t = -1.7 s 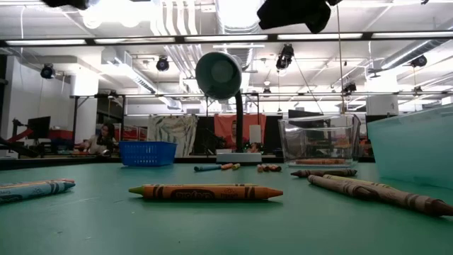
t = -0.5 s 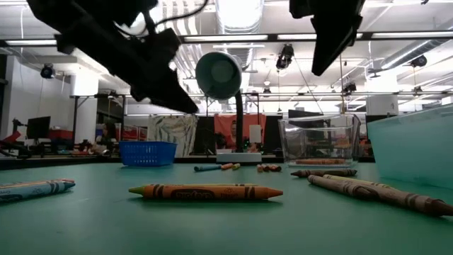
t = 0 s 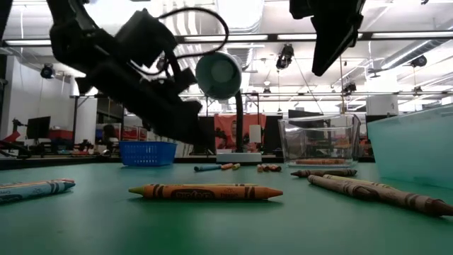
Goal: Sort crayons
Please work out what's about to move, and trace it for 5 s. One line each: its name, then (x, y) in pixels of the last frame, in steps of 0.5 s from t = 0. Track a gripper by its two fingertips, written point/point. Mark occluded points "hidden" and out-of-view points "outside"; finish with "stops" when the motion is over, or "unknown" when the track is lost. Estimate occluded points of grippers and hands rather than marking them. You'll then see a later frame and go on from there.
blue crayon: (208, 168) (208, 168) (208, 168) (207, 167) (207, 140) (212, 75) (217, 10) hidden hidden hidden hidden
red-orange crayon: (227, 166) (227, 166) (228, 166) (233, 166) (241, 166) (244, 166) stops
yellow-green crayon: (236, 166) (236, 166) (236, 166) (240, 166) (247, 166) (251, 166) (255, 166) stops
robot's left gripper: (204, 140)/(210, 142) (206, 156)/(214, 159) (205, 165)/(211, 168) (206, 167)/(208, 168) (209, 152)/(209, 152) (226, 92)/(226, 92) (211, 13)/(211, 13) outside outside outside outside
robot's right gripper: (316, 73)/(318, 75) (315, 73)/(317, 75) (313, 72)/(315, 74) (312, 72)/(315, 74) (309, 74)/(311, 76) (297, 81)/(298, 84) (266, 53)/(267, 59) outside outside outside outside

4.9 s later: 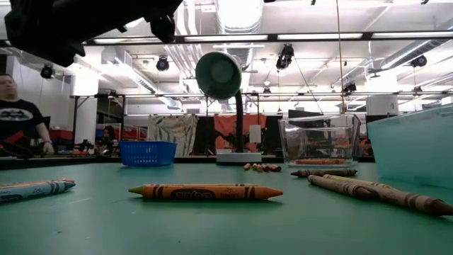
robot's left gripper: outside outside outside outside outside outside outside (212, 9)/outside outside outside outside
robot's right gripper: outside outside outside (341, 38)/(340, 39) outside outside outside outside (342, 36)/(340, 43) (295, 79)/(295, 81) (280, 122)/(279, 121)

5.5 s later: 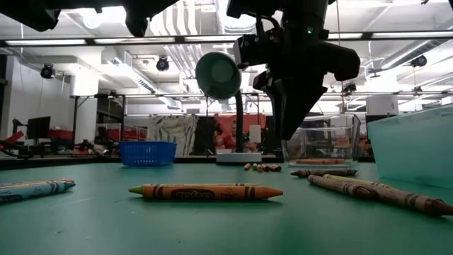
reddish-brown crayon: (274, 168) (274, 168) (274, 168) (274, 168) (274, 168) (274, 168) (274, 168) (274, 168) (274, 168) (278, 168) (284, 168)
robot's left gripper: outside outside (186, 9)/outside (217, 77)/(223, 68) (236, 132)/(245, 132) (239, 141)/(249, 142) (239, 152)/(249, 153) (237, 158)/(247, 160) (234, 159)/(244, 161) (226, 166)/(231, 168) (228, 161)/(229, 162)
robot's right gripper: (284, 138)/(280, 137) (284, 138)/(280, 137) (286, 135)/(282, 133) (295, 80)/(292, 82) (303, 38)/(301, 41) (310, 30)/(307, 34) (311, 28)/(308, 33) (310, 28)/(308, 33) (309, 29)/(307, 34) (308, 36)/(306, 41) (298, 38)/(298, 42)

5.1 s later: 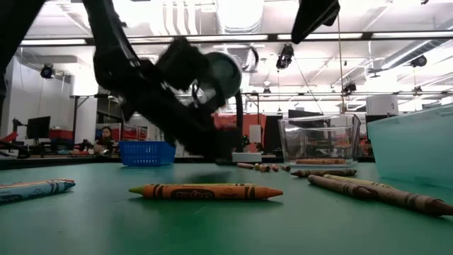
robot's left gripper: (228, 156)/(229, 156) (199, 91)/(199, 91) (174, 59)/(174, 59) (165, 47)/(165, 47) (165, 30)/(165, 30) (167, 13)/(167, 13) (167, 17)/(167, 17) (167, 15)/(167, 15) (167, 14)/(167, 14) (164, 19)/(164, 19) (153, 21)/(153, 21)
robot's right gripper: (294, 41)/(294, 44) (269, 70)/(270, 71) (248, 100)/(250, 101) (232, 118)/(234, 119) (234, 130)/(236, 131) (231, 147)/(233, 148) (234, 147)/(236, 147) (233, 139)/(232, 137) (239, 148)/(239, 147) (242, 153)/(242, 151) (242, 160)/(244, 156)

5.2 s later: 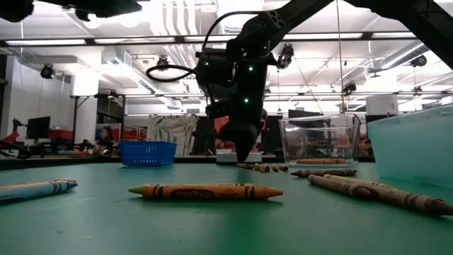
red-orange crayon: (246, 166) (248, 166) (249, 166) (249, 166) (238, 149) (231, 112) (282, 100) (312, 106) (319, 121) (317, 138) (316, 151)
yellow-green crayon: (257, 166) (257, 166) (259, 166) (274, 166) (284, 166) stops
orange crayon: (264, 168) (264, 168) (266, 168) (281, 168) (293, 168) stops
brown crayon: (275, 168) (275, 168) (275, 168) (289, 168) (302, 168) stops
reddish-brown crayon: (283, 168) (283, 168) (283, 168) (298, 168) (311, 168) stops
robot's left gripper: (141, 8)/(141, 8) (131, 9)/(131, 9) (130, 8)/(130, 8) (130, 8)/(130, 8) (130, 8)/(130, 8) (131, 9)/(131, 9) (133, 12)/(134, 12) stops
robot's right gripper: (243, 160)/(245, 156) (240, 162)/(245, 160) (238, 170)/(243, 167) (237, 170)/(238, 169) (228, 148)/(229, 148) (232, 113)/(232, 113) (283, 92)/(283, 92) (304, 108)/(304, 108) (312, 118)/(312, 118) (313, 141)/(313, 141) (311, 147)/(311, 147)

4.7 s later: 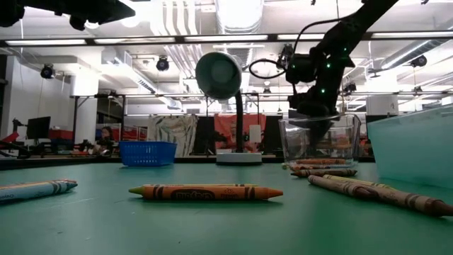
red-orange crayon: (316, 146) (316, 155) (317, 161) stops
robot's left gripper: (133, 12)/(134, 12) (133, 12)/(134, 12) (136, 15)/(136, 15) (146, 26)/(146, 26) (169, 24)/(169, 24) (211, 42)/(211, 42) (256, 87)/(256, 87) (266, 124)/(269, 124) (269, 136)/(279, 136) (275, 145)/(285, 146) (273, 150)/(282, 151)
robot's right gripper: (313, 145)/(313, 145) (310, 147)/(312, 147) (306, 133)/(310, 133) (292, 93)/(294, 94) (289, 68)/(290, 71) (297, 49)/(297, 53) (309, 46)/(309, 49) (301, 46)/(301, 49) (300, 51)/(300, 53) stops

